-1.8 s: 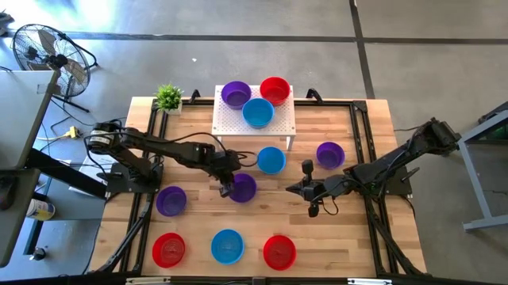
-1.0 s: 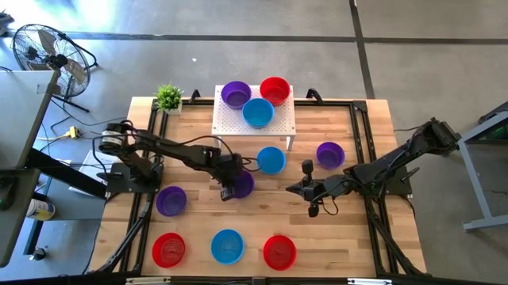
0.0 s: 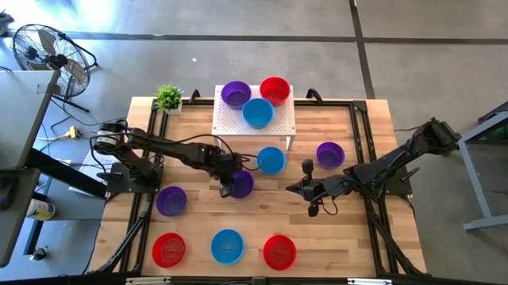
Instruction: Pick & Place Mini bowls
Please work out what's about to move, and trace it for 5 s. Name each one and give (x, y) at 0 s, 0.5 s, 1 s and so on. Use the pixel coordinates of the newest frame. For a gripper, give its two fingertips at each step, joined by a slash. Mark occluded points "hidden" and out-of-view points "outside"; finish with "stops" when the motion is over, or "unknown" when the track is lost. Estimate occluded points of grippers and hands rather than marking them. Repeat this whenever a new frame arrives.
purple mini bowl: (240, 184) (240, 184) (242, 188) (237, 190) (233, 186) (228, 163) (224, 114) (228, 88) (232, 87) (233, 90) (233, 96)
robot's left gripper: (232, 175)/(234, 183) (229, 173)/(231, 179) (232, 176)/(233, 183) (233, 183)/(233, 184) (234, 174)/(234, 174) (228, 154)/(228, 155) (213, 107)/(213, 107) (223, 82)/(223, 82) (226, 87)/(226, 87) stops

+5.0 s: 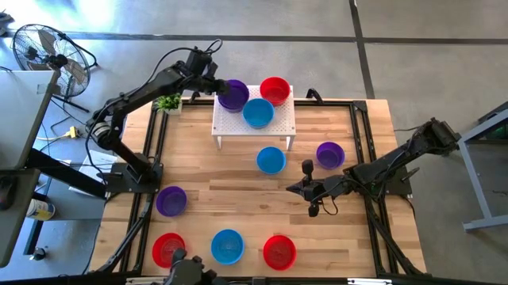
blue mini bowl: (271, 161) (271, 161) (271, 161) (271, 161) (271, 161) (271, 161) (271, 161) (271, 169) (271, 180) stops
robot's left gripper: (223, 88)/(228, 89) (220, 85)/(225, 86) (222, 93)/(222, 93) (229, 117)/(229, 117) (233, 159)/(233, 159) (229, 167)/(229, 167) stops
robot's right gripper: (286, 189)/(286, 189) (286, 189)/(286, 189) (286, 189)/(286, 189) (286, 189)/(286, 189) (286, 185)/(286, 185) (287, 164)/(291, 157) (284, 160)/(289, 155) (279, 163)/(281, 161) (276, 171)/(276, 170) (277, 198)/(276, 190) (277, 192)/(276, 192)

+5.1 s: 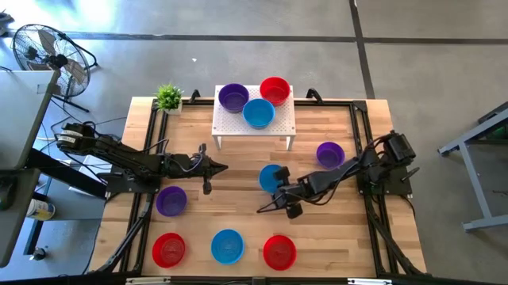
blue mini bowl: (273, 179) (258, 160) (258, 111) (260, 110) (260, 112) (259, 113) (257, 112) stops
robot's left gripper: (228, 168)/(228, 168) (229, 168)/(229, 168) (229, 168)/(229, 168) (229, 168)/(229, 168) (229, 168)/(229, 168) (228, 168)/(228, 168) (228, 168)/(228, 168) (228, 168)/(228, 168) (228, 173)/(228, 173) (230, 178)/(230, 178) (211, 189)/(212, 193)
robot's right gripper: (275, 194)/(275, 193) (260, 176)/(260, 176) (258, 125)/(258, 125) (258, 123)/(258, 122) (257, 124)/(257, 118) (280, 118)/(280, 117) (277, 117)/(277, 117) (276, 117)/(276, 117) (270, 129)/(270, 129) (284, 148)/(284, 148) (292, 159)/(292, 159)

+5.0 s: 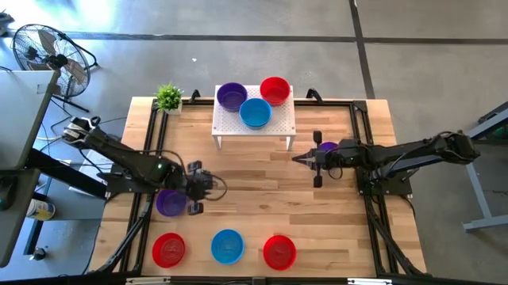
purple mini bowl: (171, 201) hidden (172, 199) (176, 198) (200, 183) (214, 173) (215, 172) (215, 173) (215, 173) (218, 173) (221, 174)
robot's left gripper: (211, 189)/(212, 193) (182, 201)/(186, 211) (182, 203)/(185, 210) (186, 207)/(187, 210) (204, 196)/(204, 196) (220, 184)/(220, 184) (211, 181)/(213, 186) (196, 165)/(199, 171) (204, 162)/(207, 167) (207, 166)/(209, 170) (207, 167)/(209, 171)

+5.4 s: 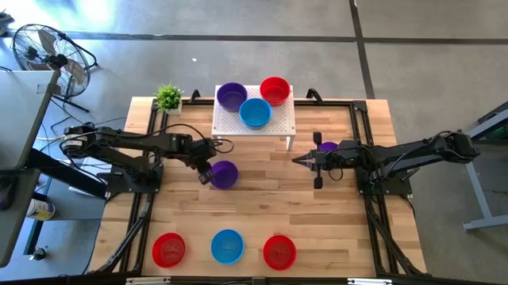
purple mini bowl: (224, 175) (222, 176) (220, 176) (222, 128) (230, 95) (232, 92) (232, 96) stops
robot's left gripper: (209, 165)/(211, 169) (213, 170)/(216, 175) (215, 168)/(215, 168) (214, 122)/(214, 122) (221, 86)/(221, 86) (222, 88)/(222, 88) (219, 87)/(222, 88) (215, 91)/(217, 92) (220, 121)/(220, 121) (218, 136)/(218, 136) (218, 138)/(218, 139)
robot's right gripper: (292, 160)/(292, 160) (292, 160)/(292, 160) (292, 160)/(292, 160) (292, 160)/(292, 160) (292, 159)/(292, 159) (292, 159)/(292, 159) (292, 159)/(292, 159) (292, 160)/(292, 160) (293, 157)/(293, 156) (295, 183)/(295, 176) (300, 249)/(294, 239)

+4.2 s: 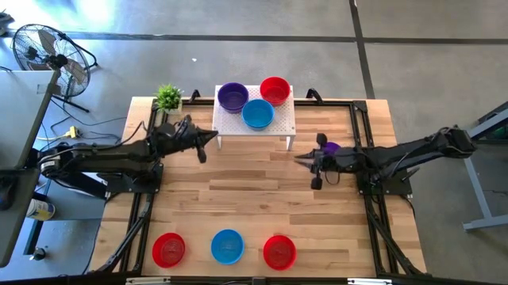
red mini bowl: (279, 253) (279, 253) (279, 253) (284, 233) (289, 208) (293, 188) (293, 187) (293, 186) (291, 185) (291, 146) (286, 97)
robot's right gripper: (294, 161)/(294, 158) (295, 208)/(293, 198) (299, 261)/(292, 253) (291, 257)/(291, 257) (296, 223)/(296, 223) (295, 203)/(295, 200) (301, 199)/(301, 190) (292, 205)/(291, 196) (291, 199)/(291, 198) (289, 185)/(289, 185) (281, 100)/(281, 100)

